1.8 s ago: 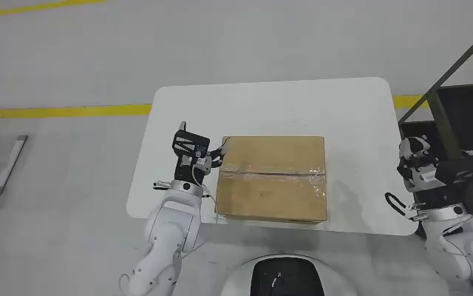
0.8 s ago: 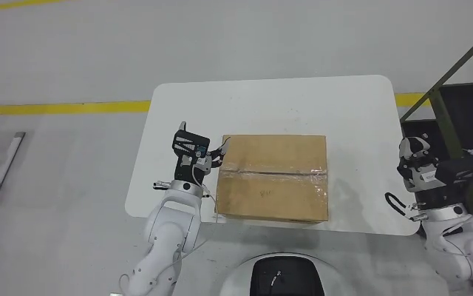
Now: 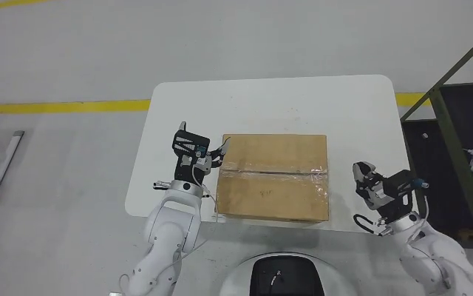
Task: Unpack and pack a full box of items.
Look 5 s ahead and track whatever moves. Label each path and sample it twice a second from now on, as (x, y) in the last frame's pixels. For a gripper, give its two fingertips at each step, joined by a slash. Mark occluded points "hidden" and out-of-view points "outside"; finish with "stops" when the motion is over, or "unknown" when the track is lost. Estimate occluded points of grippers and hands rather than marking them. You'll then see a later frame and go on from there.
robot's left gripper: (180, 124)/(232, 140) (180, 124)/(232, 140) (227, 114)/(276, 150) (259, 121)/(299, 167) (287, 144)/(321, 190) (288, 148)/(313, 192) (295, 155)/(305, 171) (266, 143)/(266, 143) (166, 143)/(167, 143) (146, 164)/(158, 167) (90, 163)/(146, 161)
robot's right gripper: (354, 163)/(354, 163) (317, 173)/(317, 173) (355, 151)/(355, 151) (382, 150)/(382, 149) (385, 153)/(386, 153) (384, 156)/(385, 156) (380, 156)/(380, 156) (375, 157)/(376, 157) (366, 156)/(367, 156) (364, 155)/(364, 155) (365, 153)/(365, 152)

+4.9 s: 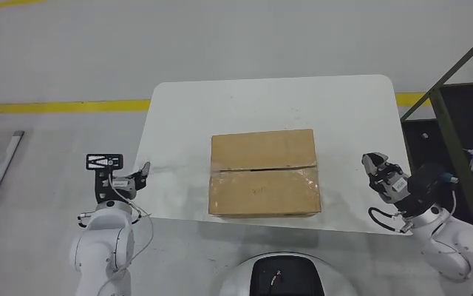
brown cardboard box: (265, 173) (265, 173) (265, 173) (265, 173) (264, 171) (263, 166) (266, 162) (271, 165) stops
robot's left gripper: (100, 164)/(152, 164) (76, 136)/(142, 141) (176, 109)/(232, 137) (269, 140)/(299, 182) (255, 135)/(277, 175) (263, 133)/(269, 149) (271, 137)/(271, 137) (280, 134)/(280, 135) (264, 90)/(276, 133) (265, 63)/(274, 110) (270, 56)/(274, 102)
robot's right gripper: (363, 154)/(364, 154) (363, 155)/(363, 155) (368, 157)/(368, 156) (380, 157)/(381, 157) (382, 156)/(382, 156) (380, 157)/(380, 157) (368, 157)/(369, 157) (328, 173)/(328, 173) (330, 182)/(331, 182) (341, 173)/(342, 173) (370, 156)/(370, 156)

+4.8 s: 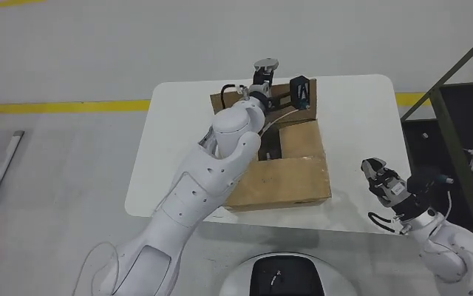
robot's left gripper: (269, 56)/(274, 104) (271, 68)/(272, 112) (273, 61)/(281, 106) (254, 82)/(285, 125) (216, 122)/(262, 153) (161, 142)/(216, 153) stops
robot's right gripper: (363, 160)/(363, 160) (372, 156)/(372, 156) (382, 145)/(382, 145) (376, 147)/(376, 147) (353, 163)/(354, 163) (334, 161)/(338, 156) (328, 176)/(346, 146) (313, 186)/(330, 152) (309, 180)/(316, 164) (311, 175)/(311, 175) (323, 158)/(323, 158)

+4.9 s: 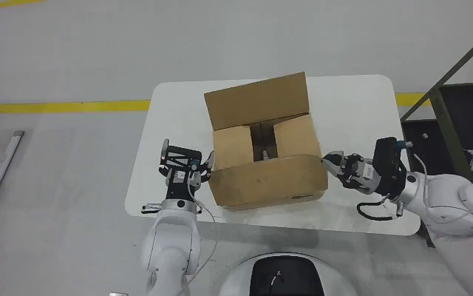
robot's left gripper: (161, 142)/(216, 153) (170, 115)/(227, 131) (222, 116)/(267, 149) (245, 128)/(281, 171) (253, 143)/(288, 193) (226, 131)/(272, 174) (226, 132)/(271, 172) (226, 132)/(271, 172) (239, 136)/(273, 177) (244, 142)/(269, 182) (226, 144)/(245, 175)
robot's right gripper: (320, 159)/(320, 159) (326, 171)/(326, 171) (329, 181)/(329, 181) (342, 183)/(353, 156) (329, 177)/(338, 154) (313, 210)/(313, 209) (337, 173)/(337, 172) (322, 181)/(323, 181) (329, 184)/(329, 184) (335, 182)/(335, 182) (336, 182)/(336, 182)

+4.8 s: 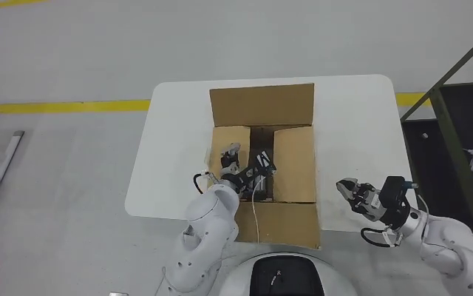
brown cardboard box: (262, 164) (268, 167) (274, 170) (280, 173) (280, 173) (280, 173) (275, 172) (267, 170) (258, 167) (255, 165) (254, 165)
clear bottle with blue and white label: hidden hidden hidden (259, 177) (256, 177) (259, 177) (257, 177) (249, 177) (239, 177) stops
small white spray bottle: (260, 176) (266, 178) (271, 179) (277, 181) (277, 181) (277, 181) (275, 180) (266, 179) (255, 177) stops
robot's left gripper: (230, 142)/(253, 179) (229, 149)/(235, 158) (234, 143)/(234, 143) (225, 132)/(240, 139) (181, 117)/(225, 143) (169, 125)/(211, 149) (168, 133)/(210, 155) (159, 128)/(207, 150) (161, 122)/(214, 148) (226, 121)/(274, 163) (258, 135)/(303, 178)
robot's right gripper: (336, 182)/(336, 182) (336, 181)/(336, 181) (340, 173)/(340, 172) (345, 158)/(345, 158) (331, 167)/(331, 167) (329, 169)/(330, 169) (347, 162)/(347, 161) (322, 159)/(322, 158) (306, 146)/(306, 146) (323, 140)/(323, 140) (362, 154)/(362, 154)

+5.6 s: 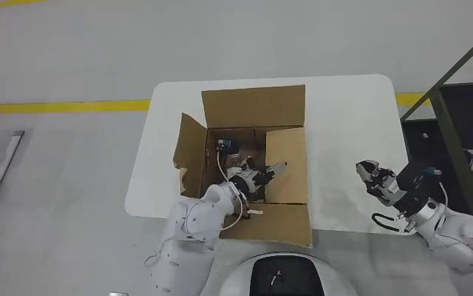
brown cardboard box: (254, 165) (254, 165) (254, 165) (254, 165) (254, 165) (254, 165) (256, 164) (261, 164) (268, 163) stops
clear bottle with blue and white label: (236, 178) (236, 178) (236, 178) (236, 178) (236, 178) (236, 178) (237, 178) (241, 177) (246, 177) stops
small white spray bottle: (252, 177) (252, 177) (252, 177) (252, 177) (252, 177) (252, 177) (253, 177) (256, 177) (262, 176) stops
round metal flange: hidden hidden hidden hidden (271, 173) (271, 173) (272, 173) (276, 172) (281, 172) stops
robot's left gripper: (252, 164)/(287, 164) (258, 177)/(288, 171) (271, 174)/(297, 165) (310, 167)/(347, 178) (333, 190)/(375, 211) (330, 194)/(372, 213) (324, 199)/(365, 217) (288, 169)/(328, 184) (273, 163)/(314, 177) (273, 163)/(314, 177) (254, 162)/(296, 174)
robot's right gripper: (356, 164)/(357, 163) (349, 169)/(350, 169) (341, 171)/(341, 170) (366, 153)/(376, 148) (374, 140)/(378, 139) (351, 150)/(359, 144) (345, 155)/(345, 155) (360, 148)/(360, 147) (390, 135)/(412, 119) (416, 125)/(417, 125) (416, 125)/(417, 125)

